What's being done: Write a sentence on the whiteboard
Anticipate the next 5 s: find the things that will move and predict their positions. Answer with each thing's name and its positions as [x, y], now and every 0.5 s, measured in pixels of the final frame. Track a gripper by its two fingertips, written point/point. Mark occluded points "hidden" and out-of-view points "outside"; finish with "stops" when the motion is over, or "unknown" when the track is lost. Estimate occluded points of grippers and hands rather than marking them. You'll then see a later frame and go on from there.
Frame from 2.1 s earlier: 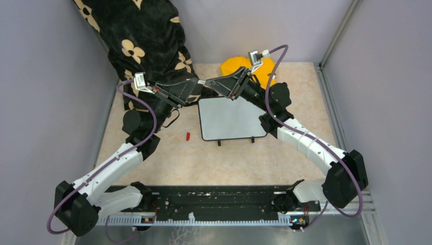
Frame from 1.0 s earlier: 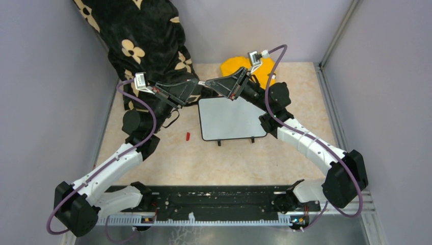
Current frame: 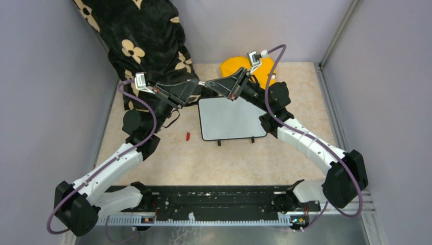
white marker with red tip: [208, 85] [214, 88] [228, 95] [245, 107] [242, 110] [238, 112] [241, 115] [246, 112] [248, 112] [250, 112] [253, 112]
robot's left gripper: [198, 79]/[198, 79] [189, 87]/[194, 87] [170, 96]/[187, 95] [174, 95]/[192, 92] [179, 103]/[198, 102] [181, 110]/[199, 110] [199, 121]/[213, 124] [208, 141]/[220, 144] [209, 143]/[219, 145] [213, 142]/[223, 144] [215, 144]/[223, 145]
robot's right gripper: [205, 82]/[206, 82] [214, 86]/[215, 86] [235, 93]/[237, 92] [244, 103]/[246, 103] [241, 107]/[243, 106] [237, 112]/[239, 112] [238, 115]/[240, 115] [247, 112]/[249, 111] [248, 111]/[250, 111] [250, 112]/[252, 111] [254, 111]/[256, 110]

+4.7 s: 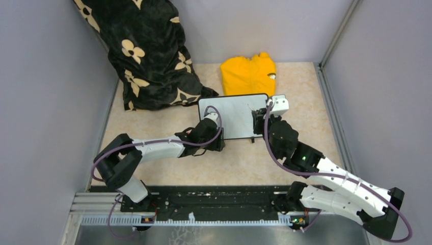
white marker with red tip: [252, 112] [253, 112] [253, 112] [253, 112] [253, 113] [249, 114] [243, 116] [239, 117] [236, 118] [235, 119] [232, 121]
robot's left gripper: [214, 143]/[224, 145] [216, 144]/[223, 145] [218, 145]/[220, 145] [215, 149]/[216, 150] [211, 151]/[219, 153] [193, 130]/[211, 133] [162, 111]/[179, 108] [163, 110]/[180, 107] [182, 112]/[192, 114] [191, 118]/[195, 121] [195, 122]/[197, 125]
robot's right gripper: [254, 111]/[256, 110] [254, 111]/[256, 111] [254, 111]/[256, 111] [254, 112]/[256, 111] [254, 113]/[256, 113] [252, 113]/[254, 113] [243, 116]/[245, 115] [239, 117]/[241, 116] [238, 117]/[240, 116] [236, 118]/[238, 117] [234, 119]/[235, 118]

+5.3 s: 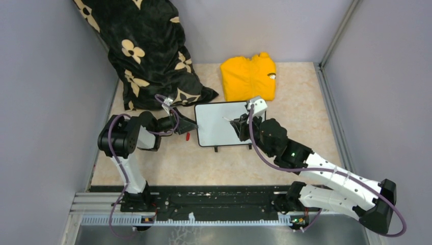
white marker with red tip: [231, 122] [230, 122] [228, 124] [225, 125] [221, 126] [214, 124] [209, 122] [206, 120] stops
robot's right gripper: [232, 121]/[233, 120] [231, 121]/[233, 120] [230, 122]/[231, 121] [227, 124]/[229, 123] [221, 124]/[223, 124] [217, 120]/[219, 120] [214, 118]/[216, 117] [210, 116]/[212, 115] stops

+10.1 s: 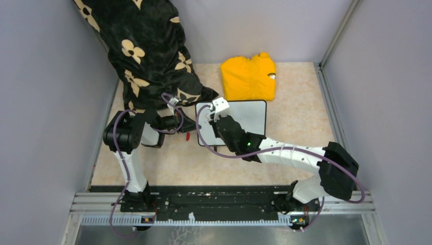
white marker with red tip: [211, 122] [211, 122] [211, 125] [211, 124] [212, 122] [213, 120] [216, 120] [217, 122] [217, 122] [219, 119] [222, 118]
robot's right gripper: [214, 119]/[216, 119] [214, 121]/[216, 120] [214, 124]/[216, 123] [214, 123]/[216, 122] [215, 121]/[216, 120] [215, 119]/[217, 118] [217, 118]/[219, 118] [219, 123]/[221, 122] [219, 123]/[221, 122] [220, 118]/[222, 117] [223, 116]/[225, 115]

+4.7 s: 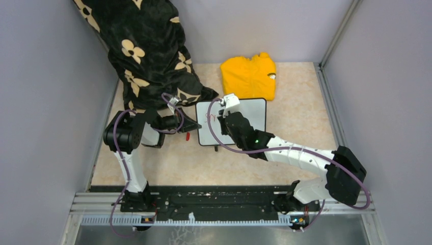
white marker with red tip: [220, 118] [223, 118] [225, 122] [226, 121] [227, 121] stops
robot's right gripper: [221, 117]/[222, 117] [224, 118]/[226, 117] [225, 122]/[227, 121] [227, 120]/[229, 120] [227, 121]/[229, 121] [228, 121]/[229, 120] [230, 119]/[231, 119] [230, 119]/[231, 118] [227, 118]/[229, 117] [227, 119]/[228, 119] [230, 122]/[232, 121]

